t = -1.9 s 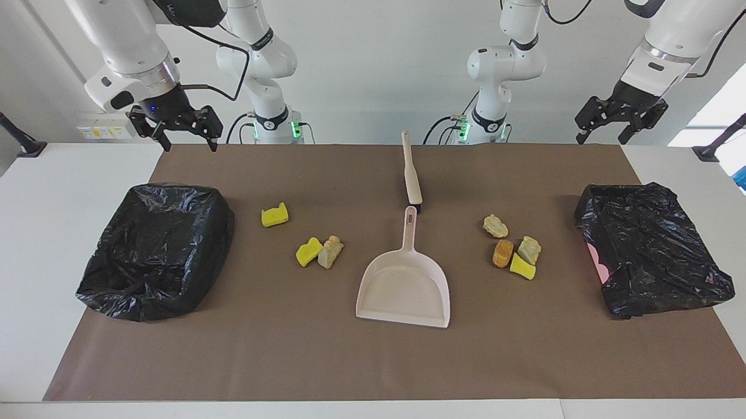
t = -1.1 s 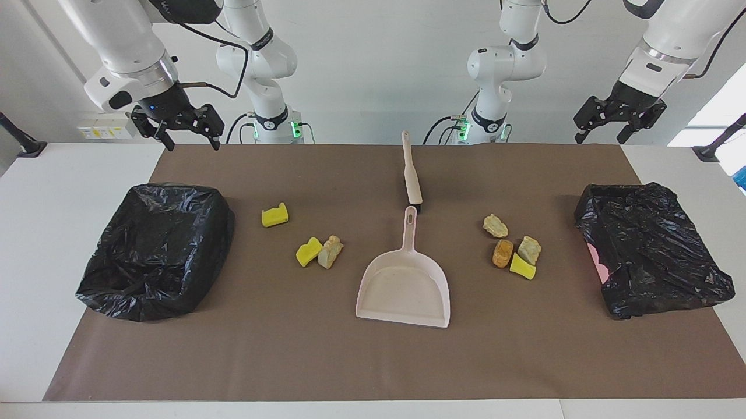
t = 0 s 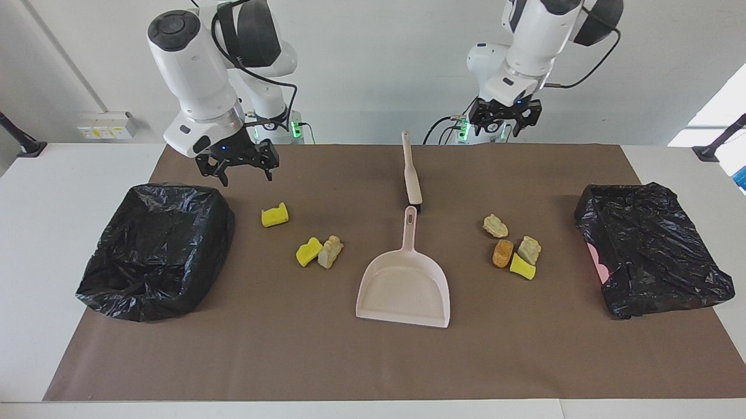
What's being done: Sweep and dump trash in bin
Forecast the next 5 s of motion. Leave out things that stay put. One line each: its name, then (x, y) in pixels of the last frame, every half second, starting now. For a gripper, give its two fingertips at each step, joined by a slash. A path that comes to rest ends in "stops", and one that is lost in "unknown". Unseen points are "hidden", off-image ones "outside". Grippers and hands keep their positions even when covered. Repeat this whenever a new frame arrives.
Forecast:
pink dustpan: (403, 282) (403, 282) (403, 282) (403, 282) (403, 282) (402, 282) (396, 278) (391, 268) (388, 256) (385, 244) (387, 236)
beige hand brush: (411, 176) (411, 176) hidden hidden hidden hidden (458, 173) (500, 185) (510, 205) (520, 226) (510, 238)
brown bread roll: (502, 253) (502, 253) (502, 253) (502, 253) (502, 253) (502, 253) (502, 253) (501, 253) (498, 253) (495, 253) (477, 254)
pale squarish bread chunk: (529, 250) (529, 250) (529, 250) (529, 250) (529, 250) (529, 250) (529, 250) (527, 251) (521, 252) (515, 253) (496, 253)
yellow sponge piece: (522, 268) (522, 268) (522, 268) (522, 268) (522, 268) (522, 268) (522, 268) (521, 268) (517, 270) (513, 272) (496, 273)
robot's left gripper: (477, 134)/(512, 135) (420, 143)/(451, 145) (399, 152)/(426, 153) (397, 155)/(420, 156) (403, 156)/(411, 156) (411, 156)/(418, 157) (445, 140)/(453, 140) (504, 157)/(512, 156) (543, 190)/(551, 189) (527, 211)/(535, 209) (495, 212)/(503, 211)
robot's right gripper: (228, 183)/(269, 178) (288, 223)/(324, 219) (337, 233)/(371, 232) (374, 240)/(407, 243) (398, 239)/(429, 242) (403, 239)/(414, 240) (392, 239)/(404, 240) (378, 220)/(389, 218) (365, 219)/(373, 211) (345, 221)/(348, 211) (348, 231)/(349, 221)

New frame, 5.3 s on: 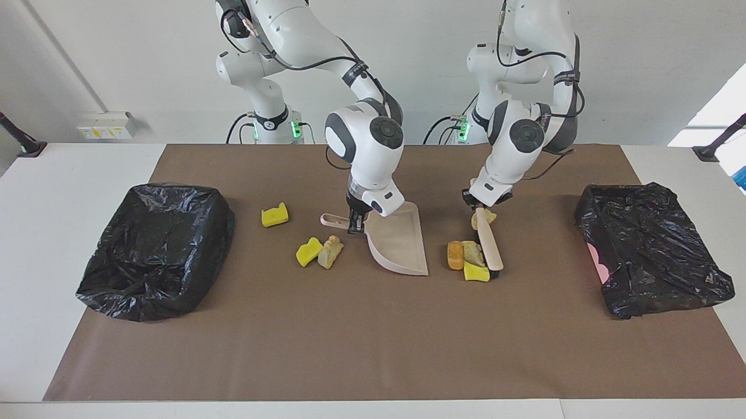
pink dustpan: (392, 235) (395, 235) (395, 235) (395, 235) (395, 235) (396, 235) (397, 235) (378, 232) (355, 229) (304, 224) (240, 221)
beige hand brush: (487, 236) (441, 224) (449, 210) (496, 193) (492, 193) (457, 209) (430, 215) (441, 204) (458, 190) (423, 181) (401, 184)
pale bread piece: (483, 218) (483, 220) (483, 220) (483, 220) (477, 222) (445, 228) (415, 229) (395, 225) (374, 221) (328, 215) (267, 214)
brown bread roll: (455, 255) (395, 238) (381, 232) (381, 232) (381, 232) (382, 232) (382, 233) (363, 230) (339, 227) (288, 222) (227, 221)
pale squarish bread chunk: (473, 253) (421, 244) (411, 244) (415, 244) (415, 244) (414, 244) (406, 243) (386, 240) (364, 237) (315, 233) (253, 231)
yellow sponge piece: (476, 272) (412, 258) (406, 257) (406, 257) (406, 257) (406, 257) (406, 257) (387, 255) (364, 253) (314, 249) (252, 249)
robot's left gripper: (473, 208)/(481, 208) (430, 195)/(438, 196) (431, 181)/(439, 181) (478, 164)/(486, 161) (475, 171)/(481, 168) (439, 185)/(447, 184) (418, 189)/(426, 189) (431, 180)/(439, 180) (449, 160)/(458, 159) (410, 155)/(418, 154) (392, 161)/(399, 161)
robot's right gripper: (351, 233)/(352, 223) (355, 234)/(355, 225) (355, 234)/(355, 225) (355, 234)/(355, 225) (355, 234)/(355, 225) (356, 235)/(356, 226) (356, 235)/(356, 226) (350, 236)/(350, 227) (314, 233)/(313, 223) (254, 229)/(254, 218) (190, 230)/(191, 219)

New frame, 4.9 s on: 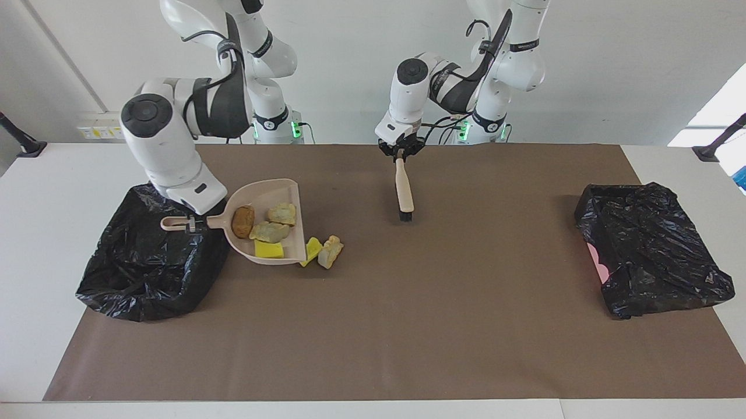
pink dustpan: (255, 221) (185, 220) (130, 219) (117, 217) (110, 214) (98, 206) (93, 197) (87, 191) (84, 186) (123, 194) (177, 212)
pale bread piece: (282, 214) (214, 212) (166, 213) (171, 215) (194, 216) stops
brown bread roll: (242, 221) (172, 219) (117, 214) (136, 214) (167, 220) (169, 228) (167, 229) (167, 229) (167, 229) hidden hidden
pale squarish bread chunk: (269, 232) (198, 230) (147, 229) (155, 234) (177, 246) (174, 255) stops
yellow sponge piece: (268, 249) (194, 248) (139, 246) (136, 246) (141, 243) (135, 235) (144, 230) (151, 237) (145, 243) stops
robot's left gripper: (394, 161)/(402, 161) (391, 161)/(398, 161) (388, 164)/(398, 164) (390, 169)/(417, 167) (443, 185)/(472, 180) (496, 185)/(526, 181) (542, 185)/(574, 184) (573, 169)/(610, 168) (586, 143)/(626, 142) stops
robot's right gripper: (207, 231)/(207, 220) (125, 227)/(128, 216) (68, 215)/(71, 203) (53, 209)/(56, 198) (54, 207)/(55, 195) (36, 188)/(37, 176) (41, 177)/(42, 166) (39, 175)/(39, 163) (22, 158)/(23, 147) (63, 175)/(68, 165) (123, 192)/(129, 184)

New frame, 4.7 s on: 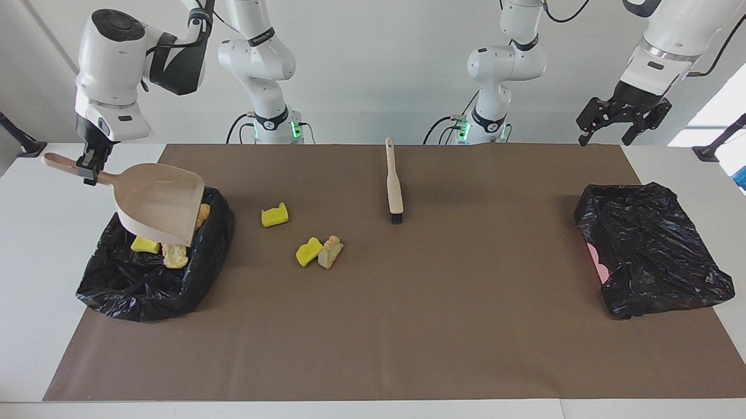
pink dustpan: (150, 200) (203, 223) (254, 242) (296, 244) (329, 245) (371, 257) (381, 272) (385, 278) stops
robot's left gripper: (584, 144)/(624, 143) (584, 144)/(624, 143) (584, 144)/(624, 143) (583, 144)/(623, 143) (582, 145)/(622, 144) (583, 145)/(622, 144) (585, 145)/(625, 143) (585, 144)/(625, 143) (582, 146)/(621, 145) (563, 172)/(602, 171) (510, 197)/(548, 197)
robot's right gripper: (90, 183)/(96, 174) (151, 204)/(159, 196) (205, 218)/(214, 210) (267, 209)/(277, 204) (324, 203)/(335, 200) (361, 212)/(372, 211) (378, 234)/(389, 234) (376, 237)/(397, 238) (371, 211)/(405, 212) (375, 169)/(406, 170) (378, 164)/(406, 165)

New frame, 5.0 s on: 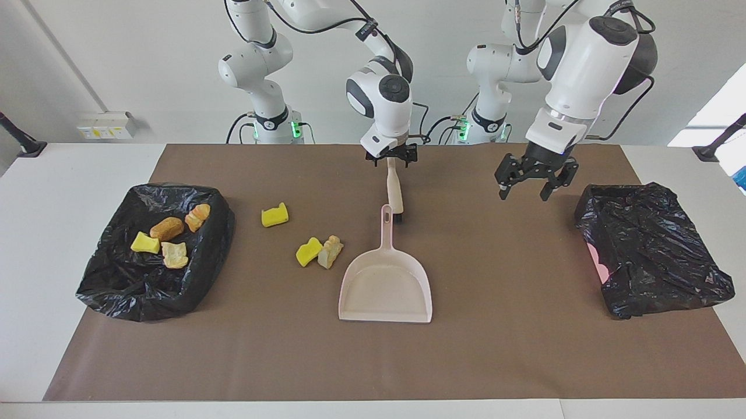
pink dustpan: (386, 279) (386, 279) (386, 279) (386, 279) (386, 279) (386, 280) (389, 281) (398, 283) (416, 263) (421, 250) (421, 245)
beige hand brush: (394, 184) (394, 184) (389, 183) (366, 174) (285, 195) (260, 196) (261, 194) (271, 199) (313, 216) (316, 224) (311, 228)
yellow and green sponge piece: (275, 215) (275, 215) (275, 215) (275, 215) (275, 215) (275, 215) (275, 215) (285, 218) (331, 230) (344, 234) (343, 234)
yellow sponge piece: (309, 251) (309, 251) (309, 251) (309, 251) (309, 251) (309, 251) (309, 251) (309, 251) (334, 257) (342, 261) (342, 262)
small croissant piece: (330, 251) (330, 251) (330, 251) (330, 251) (330, 251) (330, 251) (330, 251) (330, 251) (353, 255) (361, 256) (361, 256)
robot's left gripper: (505, 198)/(542, 198) (440, 213)/(476, 215) (395, 228)/(429, 231) (389, 230)/(422, 233) (373, 228)/(405, 233) (380, 233)/(398, 235) (395, 235)/(406, 237) (426, 229)/(436, 234) (453, 221)/(462, 228) (465, 212)/(471, 221) (460, 217)/(465, 225)
robot's right gripper: (378, 165)/(405, 166) (385, 166)/(398, 166) (381, 158)/(388, 158) (344, 153)/(352, 154) (293, 167)/(301, 171) (268, 166)/(276, 170) (275, 171)/(282, 174) (295, 187)/(302, 188) (325, 197)/(333, 197) (310, 195)/(319, 194) (307, 202)/(315, 202)

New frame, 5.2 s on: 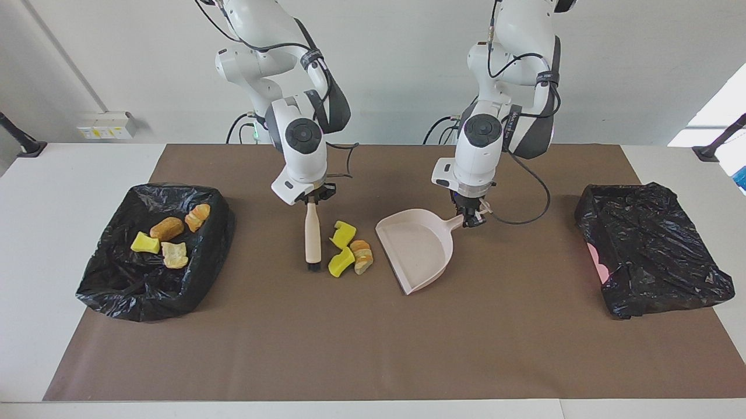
pink dustpan: (420, 244) (420, 244) (421, 241) (428, 240) (491, 229) (553, 222) (628, 214) (683, 187) (689, 188) (692, 192) (695, 196)
beige hand brush: (312, 230) (378, 220) (380, 219) (362, 193) (383, 183) (400, 179) stops
yellow and green sponge piece: (343, 234) (404, 218) (405, 224) (411, 232) (467, 222) (524, 216) (592, 213) (645, 184) (640, 188) (630, 195) (621, 201)
yellow sponge piece: (342, 262) (402, 249) (420, 254) (428, 253) (495, 242) (561, 235) (640, 226) (689, 198) (676, 207) (658, 220) (641, 232)
small croissant piece: (361, 256) (422, 239) (430, 234) (437, 233) (495, 219) (553, 210) (620, 203) (678, 177) (671, 186) (658, 198) (647, 210)
robot's left gripper: (460, 217)/(466, 225) (461, 216)/(466, 225) (462, 214)/(467, 222) (470, 212)/(476, 220) (521, 184)/(530, 192) (592, 173)/(604, 179) (663, 149)/(676, 153) (709, 134)/(723, 139) (737, 145)/outside (741, 151)/outside outside
robot's right gripper: (316, 203)/(324, 203) (369, 195)/(377, 193) (367, 192)/(376, 191) (351, 165)/(360, 164) (374, 152)/(382, 151) (393, 159)/(401, 159) (391, 163)/(405, 163) (379, 153)/(408, 155) (340, 148)/(374, 148) (271, 152)/(310, 150) (196, 161)/(240, 156)

